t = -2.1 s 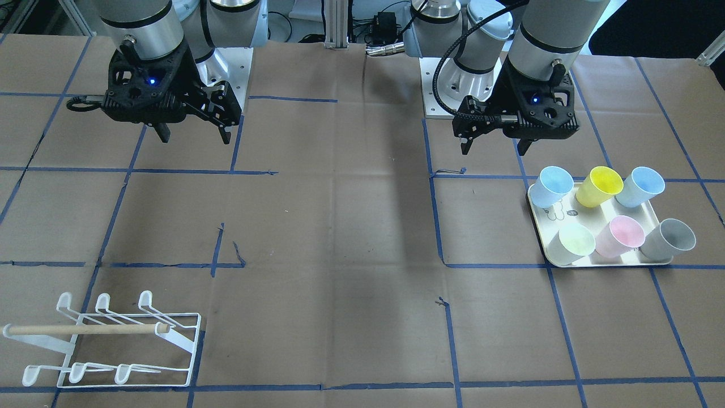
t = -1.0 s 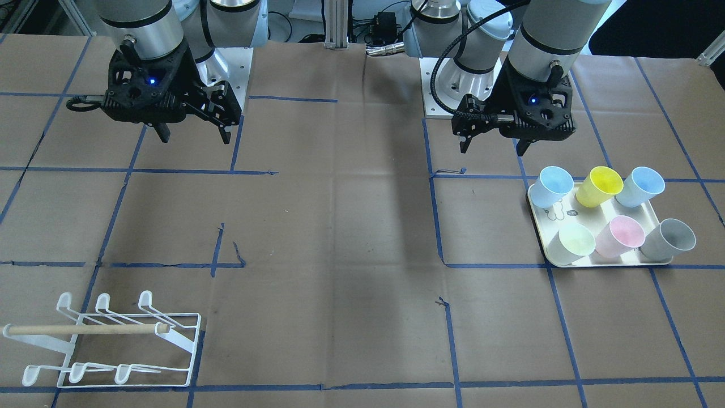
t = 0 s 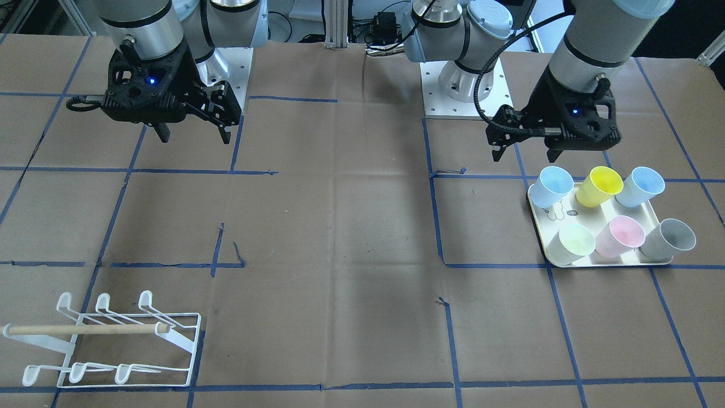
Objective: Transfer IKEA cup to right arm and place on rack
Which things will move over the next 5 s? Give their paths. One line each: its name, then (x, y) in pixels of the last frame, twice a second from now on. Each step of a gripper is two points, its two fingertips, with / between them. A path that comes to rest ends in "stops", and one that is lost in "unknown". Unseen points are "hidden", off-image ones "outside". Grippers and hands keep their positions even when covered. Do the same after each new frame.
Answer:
white plastic cup: (570, 244) (570, 244) (570, 244) (570, 244) (570, 244) (570, 244) (570, 244) (577, 245) (585, 247) (560, 237) (525, 225)
robot's left gripper: (548, 159)/(498, 159) (611, 168)/(564, 169) (636, 189)/(590, 190) (624, 215)/(581, 216) (597, 229)/(557, 230) (576, 232)/(538, 233) (578, 234)/(540, 234) (571, 236)/(547, 236) (571, 239)/(570, 239) (588, 229)/(587, 228) (543, 217)/(542, 216)
robot's right gripper: (226, 139)/(171, 138) (226, 141)/(171, 140) (226, 146)/(171, 145) (226, 166)/(170, 165) (244, 189)/(188, 195) (269, 201)/(218, 211) (285, 198)/(244, 212) (284, 180)/(261, 198) (289, 166)/(275, 188) (287, 151)/(277, 179) (284, 150)/(279, 176)

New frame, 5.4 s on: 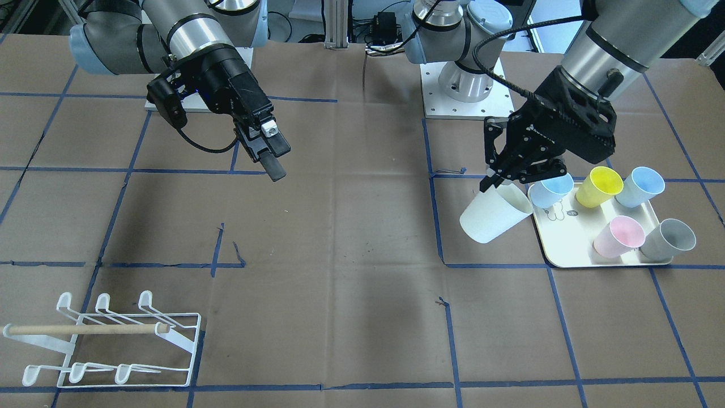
white plastic cup: (495, 214) (445, 212) (407, 204) (387, 197) (380, 201) stops
robot's left gripper: (485, 193)/(484, 192) (432, 183)/(431, 182) (395, 178)/(394, 177) (382, 176)/(381, 175) (376, 179)/(375, 178) stops
robot's right gripper: (283, 155)/(280, 177) (280, 151)/(285, 170) (275, 145)/(288, 164) (281, 156)/(293, 169) (305, 162)/(307, 170) (330, 162)/(325, 171) (354, 171)/(344, 177) (366, 195)/(354, 197) (370, 210)/(358, 209) (366, 221)/(353, 217) (373, 215)/(359, 212)

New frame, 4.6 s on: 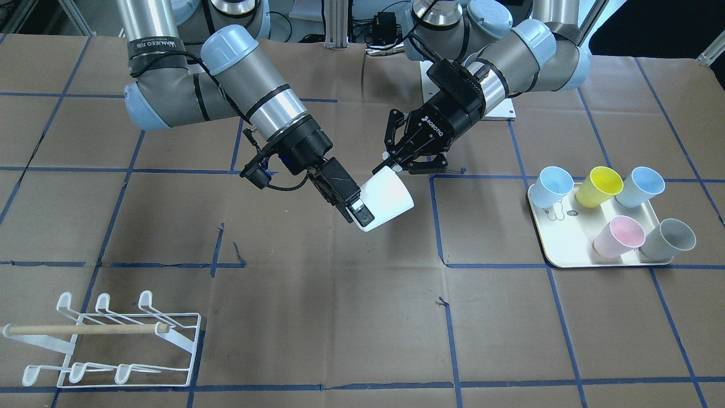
white plastic cup: (379, 199) (379, 198) (379, 198) (380, 197) (380, 197) (352, 214) (296, 244) (205, 284) (142, 319) (91, 350) (94, 365)
robot's left gripper: (375, 177)/(374, 177) (375, 177)/(374, 176) (375, 176)/(374, 175) (376, 176)/(374, 174) (387, 183)/(367, 161) (418, 192)/(379, 154) (478, 219)/(431, 186) (536, 241)/(482, 224) (535, 187)/(482, 187) (529, 158)/(478, 161) (547, 143)/(499, 146)
robot's right gripper: (367, 220)/(354, 217) (374, 214)/(360, 212) (377, 213)/(364, 211) (378, 215)/(368, 213) (379, 215)/(368, 213) (369, 223)/(358, 222) (296, 261)/(287, 261) (199, 297)/(178, 299) (124, 322)/(84, 323) (102, 363)/(53, 364) (100, 388)/(52, 388)

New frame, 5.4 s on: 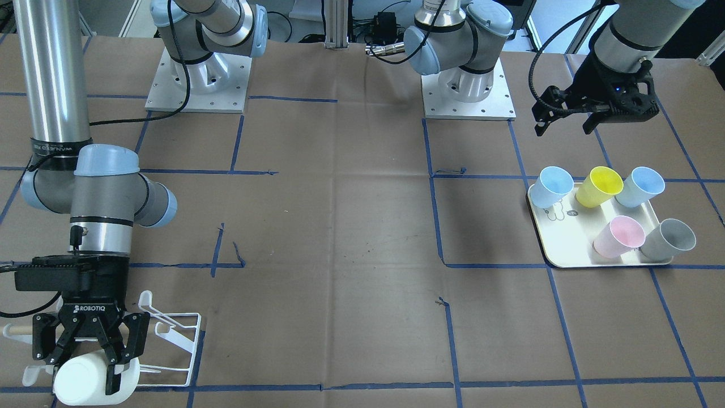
white plastic cup: (96, 379) (116, 377) (135, 375) stops
light blue plastic cup: (551, 187) (551, 187) (551, 187) (551, 187) (551, 187) (554, 189) (559, 191) (585, 193) (568, 208) (526, 230) (483, 252)
robot's left gripper: (581, 132)/(537, 134) (589, 137)/(549, 138) (564, 161)/(526, 161) (556, 176)/(520, 175) (556, 181)/(520, 181) (553, 183)/(525, 182) (545, 184)/(543, 184) (573, 186)/(572, 186) (595, 188)/(593, 188) (548, 216)/(547, 215) (473, 232)/(472, 231)
robot's right gripper: (109, 391)/(61, 392) (125, 384)/(80, 385) (142, 375)/(79, 377) (130, 361)/(61, 364) (123, 305)/(45, 310) (179, 214)/(117, 225) (236, 169)/(198, 190) (278, 138)/(263, 169) (277, 130)/(278, 161) stops

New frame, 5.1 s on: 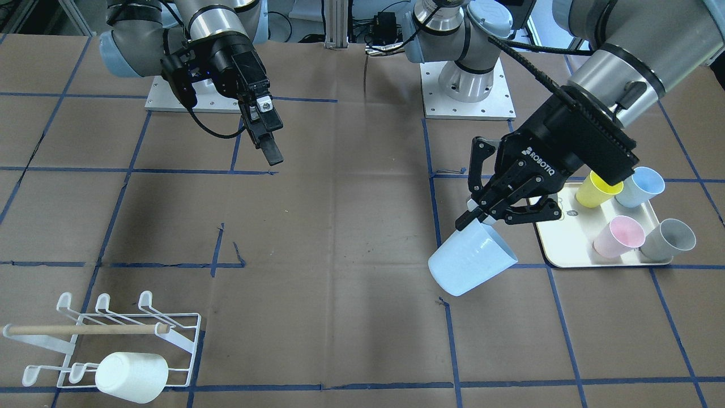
light blue plastic cup: (471, 258) (429, 241) (387, 224) (358, 209) (351, 200) (351, 200) (351, 199) (351, 199) (351, 199) (351, 199) (337, 206)
robot's left gripper: (459, 229)/(457, 228) (396, 214)/(394, 213) (369, 208)/(368, 207) (351, 185)/(350, 184) (346, 178)/(345, 177) (346, 178)/(345, 177) (345, 178)/(345, 177) (345, 177)/(345, 176) (345, 177)/(345, 176) (346, 177)/(345, 176) (351, 183)/(345, 174)
robot's right gripper: (274, 131)/(276, 162) (276, 133)/(280, 162) (278, 140)/(287, 163) (289, 157)/(298, 169) (307, 178)/(313, 182) (324, 195)/(327, 197) (330, 207)/(331, 208) (340, 216)/(340, 214) stops

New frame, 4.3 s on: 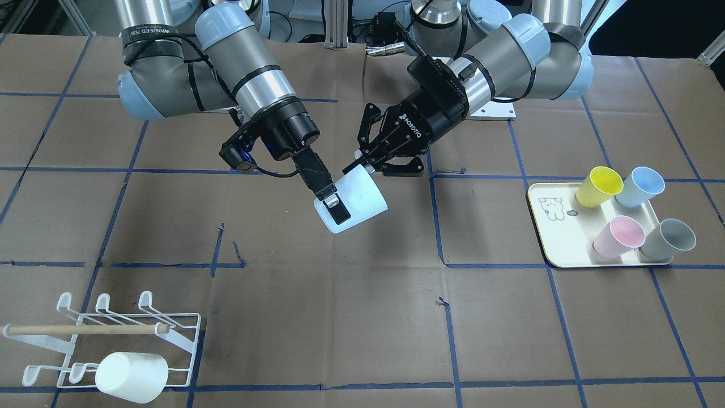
light blue plastic cup: (351, 199) (349, 201) (326, 212) (303, 223) (269, 238) (175, 268) (67, 295) (14, 329) (11, 348) (8, 367) (11, 372)
robot's left gripper: (346, 177)/(345, 176) (347, 178)/(345, 176) (362, 191)/(341, 165) (402, 205)/(362, 159) (463, 216)/(415, 175) (515, 235)/(464, 214) (527, 188)/(478, 187) (525, 156)/(475, 158) (530, 154)/(479, 157) (527, 153)/(476, 156) (520, 152)/(468, 153)
robot's right gripper: (343, 218)/(343, 216) (345, 219)/(345, 217) (345, 219)/(345, 217) (330, 228)/(331, 227) (260, 258)/(258, 260) (177, 286)/(162, 288) (66, 310)/(31, 307) outside outside outside (8, 392)/outside

